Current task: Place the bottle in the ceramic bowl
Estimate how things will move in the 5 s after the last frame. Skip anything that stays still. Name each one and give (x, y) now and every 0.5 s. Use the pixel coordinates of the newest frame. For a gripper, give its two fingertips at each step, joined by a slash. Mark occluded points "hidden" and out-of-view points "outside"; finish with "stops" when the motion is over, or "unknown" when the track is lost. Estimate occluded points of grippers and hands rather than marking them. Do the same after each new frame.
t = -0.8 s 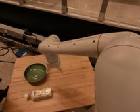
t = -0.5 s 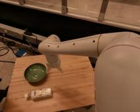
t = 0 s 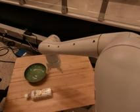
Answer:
robot's right gripper: (49, 74)/(62, 72) (49, 74)/(62, 72) (49, 74)/(62, 72) (47, 76)/(60, 72) (45, 79)/(55, 70) (46, 78)/(52, 69) (39, 83)/(45, 71) (41, 85)/(46, 72) (46, 89)/(51, 76) (41, 90)/(46, 77) (41, 90)/(46, 78)

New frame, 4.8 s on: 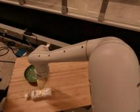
clear plastic bottle with white cap: (39, 94) (39, 94) (39, 94) (39, 94) (39, 94) (39, 94) (40, 94) (41, 92) (42, 85) (41, 76) (38, 72)
robot's right gripper: (41, 90)/(46, 78) (39, 90)/(44, 78) (39, 93)/(43, 81) (41, 98)/(45, 85) (40, 100)/(44, 86) (38, 100)/(41, 87) (38, 100)/(40, 91) (39, 96)/(40, 95) (43, 86)/(43, 85) (40, 77)/(40, 76) (37, 73)/(37, 72)

